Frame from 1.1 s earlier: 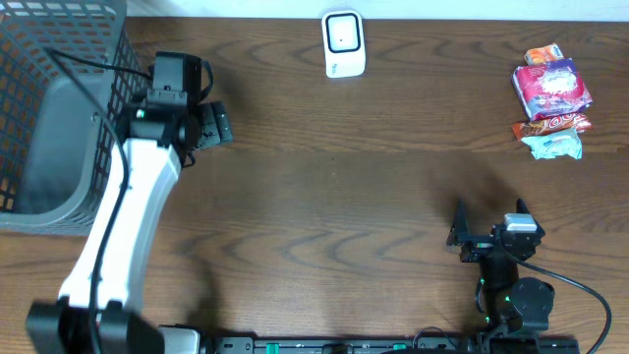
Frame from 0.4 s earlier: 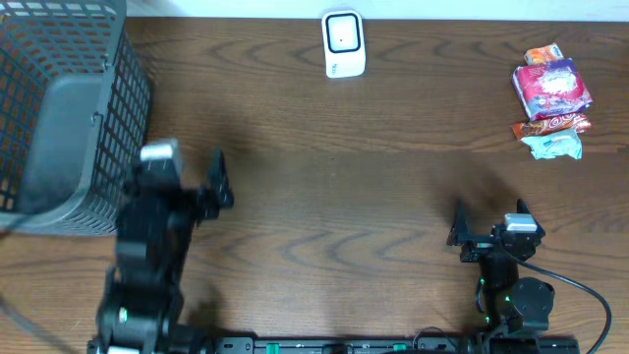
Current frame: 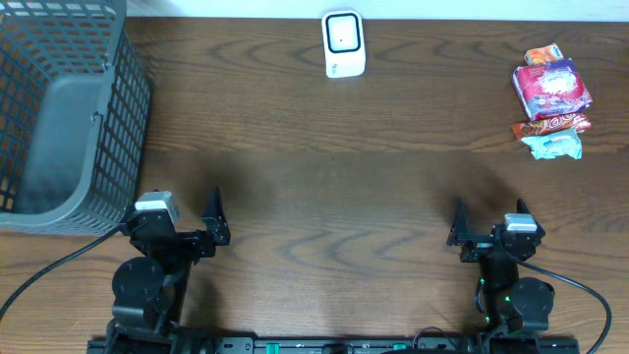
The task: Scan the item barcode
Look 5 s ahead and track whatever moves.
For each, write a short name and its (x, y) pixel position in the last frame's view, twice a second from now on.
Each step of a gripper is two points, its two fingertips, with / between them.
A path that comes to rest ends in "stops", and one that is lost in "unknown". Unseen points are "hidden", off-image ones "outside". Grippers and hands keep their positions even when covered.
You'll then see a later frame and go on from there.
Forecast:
robot's left gripper: (160, 189)/(215, 187) (157, 195)/(211, 191) (146, 190)/(200, 185) (164, 201)/(215, 199) stops

